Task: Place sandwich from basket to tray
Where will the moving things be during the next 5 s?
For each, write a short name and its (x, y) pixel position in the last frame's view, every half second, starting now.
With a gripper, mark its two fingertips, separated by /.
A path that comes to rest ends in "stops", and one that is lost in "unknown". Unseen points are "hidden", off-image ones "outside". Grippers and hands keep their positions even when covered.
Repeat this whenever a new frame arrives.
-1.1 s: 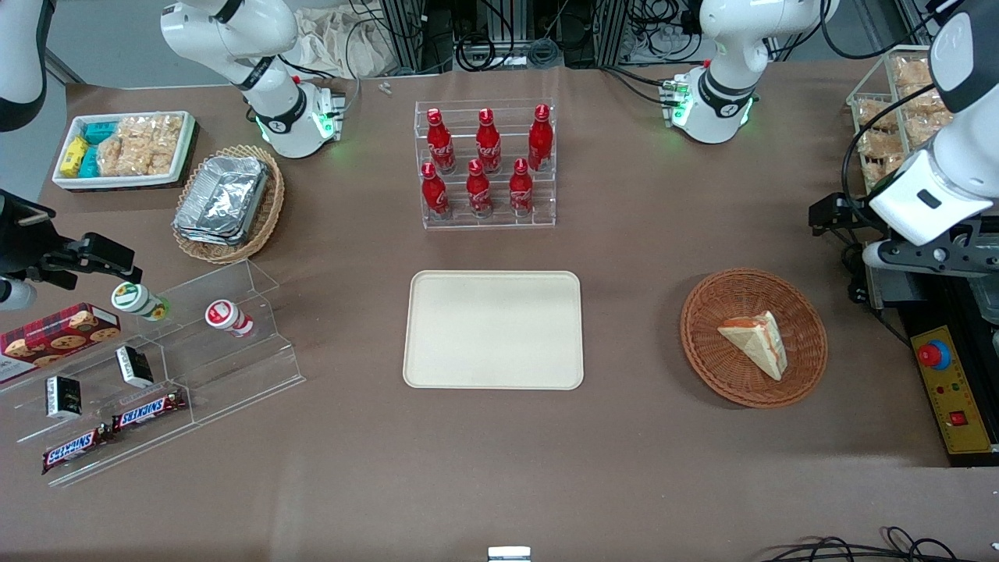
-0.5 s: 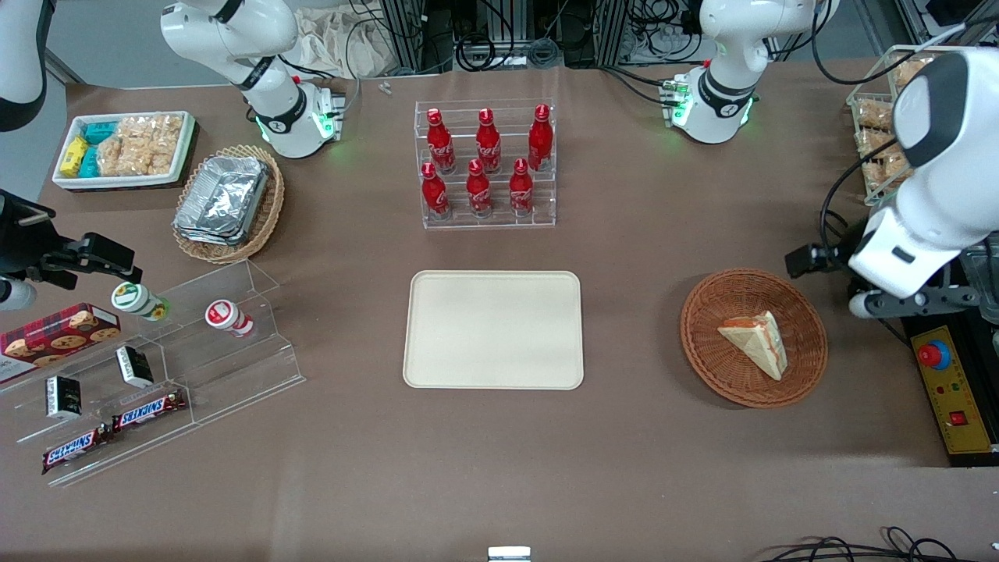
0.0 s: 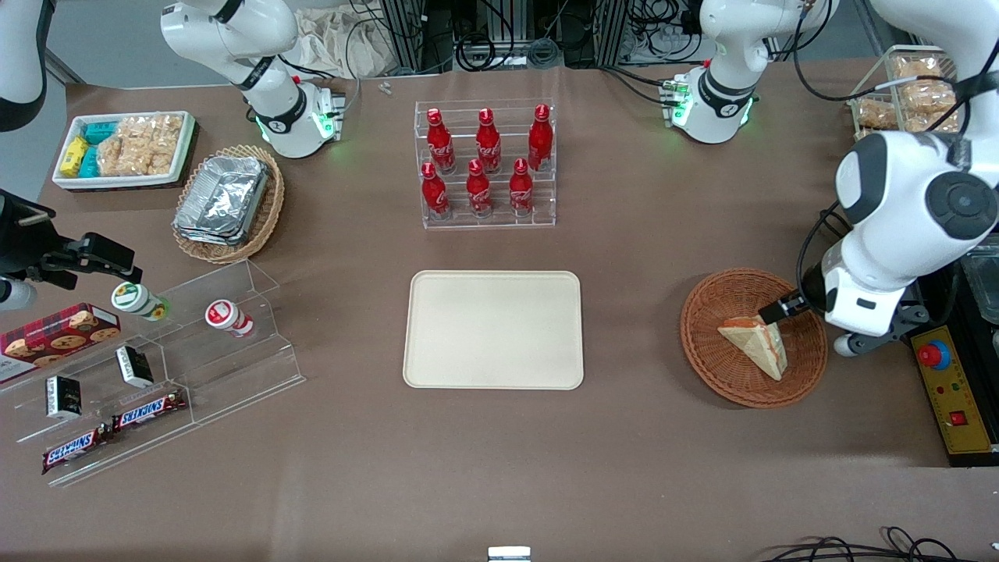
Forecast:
triangular sandwich: (757, 340) (757, 340) (757, 340) (757, 340) (757, 340) (757, 340) (757, 340) (757, 340) (760, 342) (743, 310) (665, 284)
gripper: (770, 326)/(812, 305) (759, 350)/(792, 322) (763, 357)/(791, 327) (755, 361)/(781, 330) (751, 358)/(776, 328) (755, 358)/(780, 327) (763, 353)/(791, 322) (752, 352)/(778, 323) (758, 346)/(768, 334) (759, 310)/(767, 303) (664, 262)/(675, 259)

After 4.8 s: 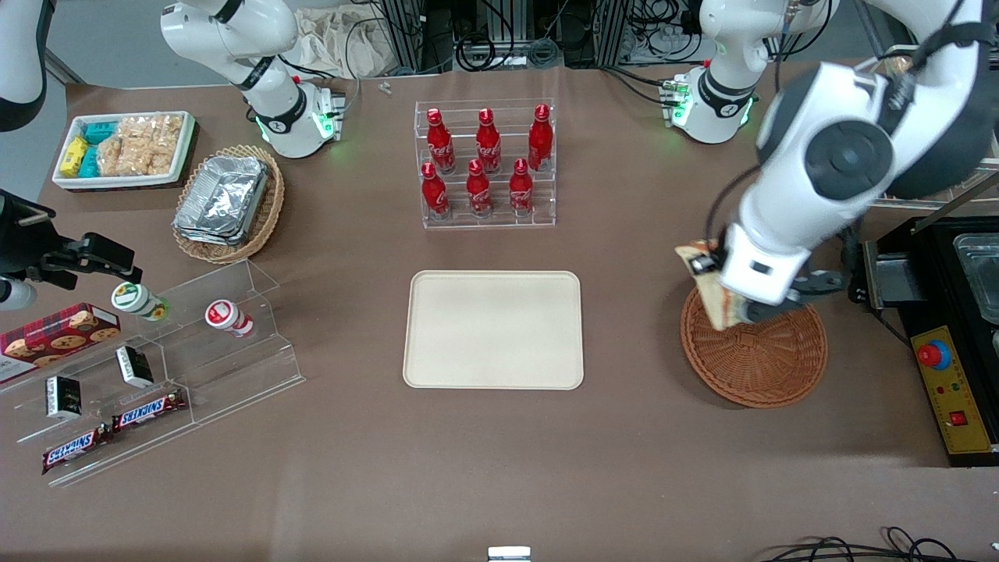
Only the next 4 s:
triangular sandwich: (712, 281) (602, 288) (546, 315) (545, 333) (551, 344) stops
gripper: (715, 277)/(725, 272) (596, 263)/(607, 262) (541, 293)/(551, 293) (542, 321)/(551, 321) (548, 338)/(562, 339) (546, 333)/(590, 333) (591, 312)/(644, 303) (678, 291)/(735, 280) (797, 248)/(857, 252)

